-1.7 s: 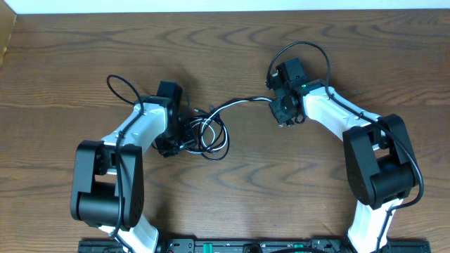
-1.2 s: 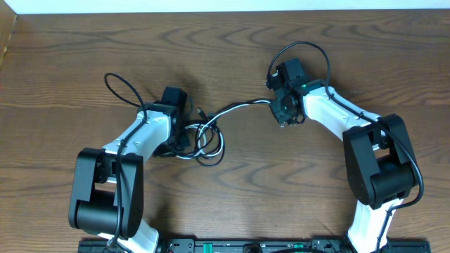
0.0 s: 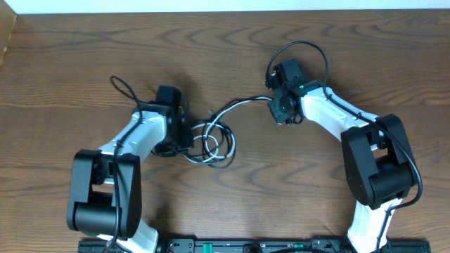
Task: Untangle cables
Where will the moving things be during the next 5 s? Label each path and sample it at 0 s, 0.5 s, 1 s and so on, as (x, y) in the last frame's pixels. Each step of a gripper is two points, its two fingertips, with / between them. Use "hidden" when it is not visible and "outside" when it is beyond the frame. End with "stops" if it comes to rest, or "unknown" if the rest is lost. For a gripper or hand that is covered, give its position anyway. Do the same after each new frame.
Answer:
white cable: (219, 136) (218, 138) (217, 140) (216, 143) (213, 142) (209, 136) (211, 137) (211, 137) (212, 137) stops
black cable: (217, 135) (216, 138) (215, 140) (214, 144) (211, 143) (207, 138) (210, 137) (211, 136) (212, 136) stops
black cable: (219, 136) (218, 139) (218, 141) (217, 144) (213, 143) (209, 138) (212, 138) (213, 138) (214, 137) stops
robot's left gripper: (185, 151)/(188, 150) (178, 166)/(179, 166) (168, 155)/(180, 154) (180, 167)/(195, 165) (162, 159)/(168, 158) (157, 150)/(162, 150) (162, 133)/(171, 131) (162, 151)/(171, 149) (167, 158)/(176, 155) (168, 157)/(178, 154) (169, 153)/(179, 149)

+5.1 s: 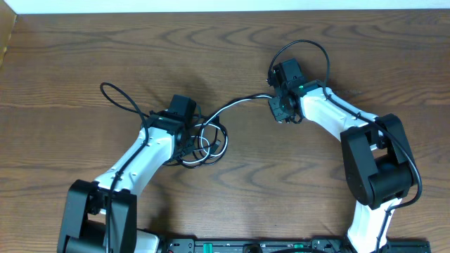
robot's left gripper: (169, 153)/(179, 149) (168, 157)/(182, 152) (166, 147)/(182, 141) (168, 150)/(184, 143) (168, 154)/(183, 147) (170, 154)/(185, 147) (171, 156)/(183, 152) (164, 168)/(176, 165) (169, 164)/(184, 159) (170, 165)/(187, 159) (171, 162)/(188, 156)

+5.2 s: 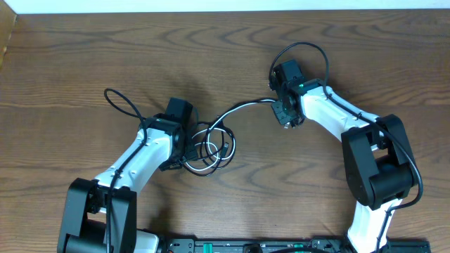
white cable: (219, 141) (218, 142) (211, 142) (214, 139) (214, 139) (214, 139) (215, 140) (212, 136) (206, 134) stops
black cable: (218, 139) (216, 140) (210, 142) (214, 139) (214, 139) (214, 139) (215, 139) (212, 135) (211, 126) (211, 122) (211, 122)
black cable: (220, 139) (218, 140) (212, 141) (216, 138) (216, 138) (216, 138) (217, 138) (214, 133) (214, 126) stops
robot's left gripper: (172, 162)/(189, 155) (176, 169)/(187, 164) (154, 168)/(165, 165) (162, 153)/(179, 147) (172, 167)/(188, 160) (175, 168)/(187, 162) (180, 167)/(181, 166) (171, 150)/(172, 149) (139, 155)/(142, 152) (151, 158)/(161, 147) (182, 146)/(192, 141)

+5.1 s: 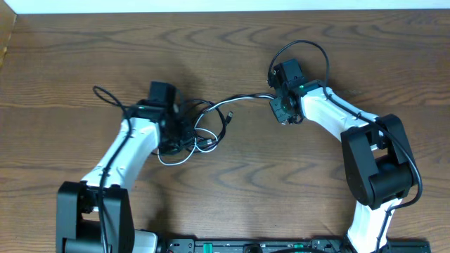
white cable: (204, 133) (204, 133) (205, 134) (199, 133) (192, 132) (204, 123) (212, 117) (212, 116) (211, 117) stops
black cable: (211, 122) (211, 122) (210, 124) (201, 128) (192, 133) (206, 121) (216, 113) (218, 113) (216, 114) (213, 115) (212, 116)
black cable: (214, 122) (214, 122) (214, 123) (205, 128) (196, 133) (209, 122) (219, 114) (220, 113) (218, 114) (216, 115) (214, 116)
robot's left gripper: (188, 144)/(194, 141) (182, 141)/(186, 139) (180, 148)/(181, 147) (149, 158)/(153, 155) (146, 155)/(148, 153) (171, 146)/(172, 146) (178, 126)/(179, 126) (187, 124)/(188, 124) (178, 127)/(179, 127) (177, 117)/(179, 116) (177, 110)/(183, 107)
robot's right gripper: (284, 108)/(284, 108) (284, 108)/(284, 108) (284, 108)/(284, 108) (279, 109)/(279, 109) (279, 109)/(279, 109) (278, 109)/(280, 108) (257, 96)/(273, 89) (236, 109)/(245, 108) (227, 123)/(232, 123) (216, 126)/(225, 128) (223, 128)/(237, 129)

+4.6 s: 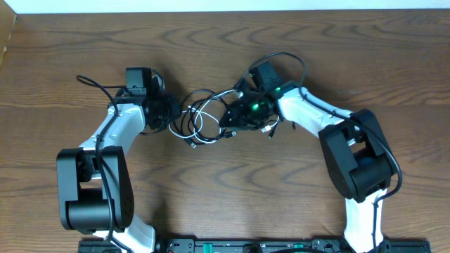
white cable: (210, 118) (208, 119) (209, 118) (212, 118) (214, 117) (212, 117) (205, 108) (197, 94) (191, 104) stops
black cable: (213, 115) (211, 116) (213, 116) (215, 116) (217, 114) (212, 112) (203, 97) (196, 79) (192, 87) stops
black cable: (216, 115) (214, 116) (215, 116) (218, 117) (220, 115) (215, 112) (206, 96) (200, 80) (196, 88) stops
robot's left gripper: (179, 111)/(182, 109) (176, 110)/(183, 106) (180, 113)/(186, 110) (186, 116)/(191, 114) (187, 116)/(190, 115) (186, 101)/(187, 101) (178, 67)/(179, 67) (166, 52)/(168, 52) (166, 54)/(168, 54) (167, 56)/(168, 56) (168, 58)/(169, 58)
robot's right gripper: (220, 125)/(231, 127) (219, 132)/(233, 132) (212, 135)/(224, 135) (227, 114)/(239, 115) (228, 114)/(241, 114) (226, 107)/(237, 106) (228, 97)/(236, 97) (232, 94)/(238, 95) (220, 86)/(231, 93) (200, 74)/(213, 91) (206, 64)/(218, 85)

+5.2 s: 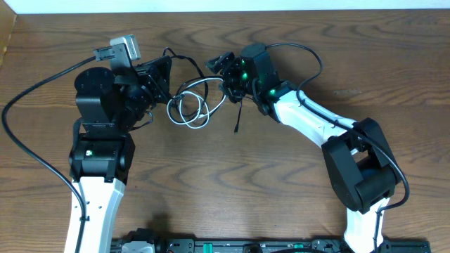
white cable: (195, 105) (193, 107) (202, 107) (217, 107) (228, 107) (231, 109) (235, 112) (238, 113) stops
black cable: (194, 88) (194, 90) (194, 94) (194, 98) (195, 103) (197, 108) (200, 113) stops
black cable: (198, 89) (196, 91) (196, 95) (197, 99) (198, 104) (201, 108) (204, 112) (206, 115) stops
robot's left gripper: (167, 58)/(169, 58) (168, 58)/(169, 58) (149, 66)/(150, 66) (108, 79)/(110, 78) (92, 90)/(93, 89) (105, 100)/(106, 99) (111, 117)/(112, 116) (121, 121)/(141, 103) (149, 113)/(171, 97) (163, 106)/(186, 93) (169, 106)/(184, 98)
robot's right gripper: (208, 63)/(219, 84) (204, 70)/(213, 88) (212, 79)/(212, 79) (244, 62)/(244, 62) (264, 79)/(264, 79) (278, 85)/(278, 85) (284, 84)/(284, 84) (273, 83)/(289, 84) (267, 82)/(293, 84) (274, 93)/(298, 99) (282, 112)/(295, 118)

